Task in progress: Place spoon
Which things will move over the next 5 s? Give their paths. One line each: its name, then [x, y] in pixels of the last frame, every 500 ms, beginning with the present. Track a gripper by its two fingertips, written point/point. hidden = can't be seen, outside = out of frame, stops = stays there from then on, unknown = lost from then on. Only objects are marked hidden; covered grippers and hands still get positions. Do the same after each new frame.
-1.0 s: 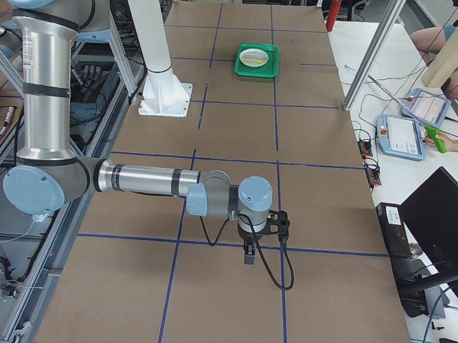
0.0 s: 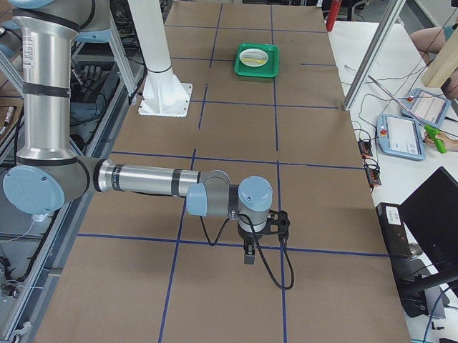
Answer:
right gripper: outside outside outside [256, 49]/[256, 47] [257, 56]/[257, 54] stops

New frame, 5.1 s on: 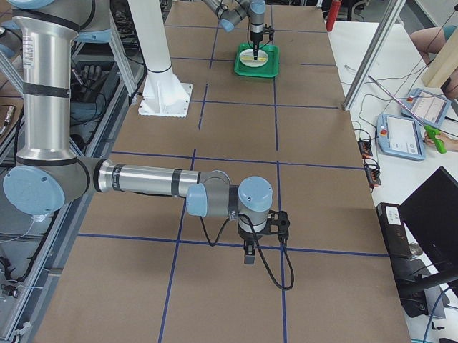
yellow plastic spoon: [253, 58] [254, 61] [255, 66] [255, 69] stops
right gripper: [255, 59]/[255, 57] [257, 62]/[257, 60] [257, 68]/[257, 66] [260, 66]/[260, 64] [264, 63]/[264, 60] [266, 60]/[266, 57] outside outside outside outside outside

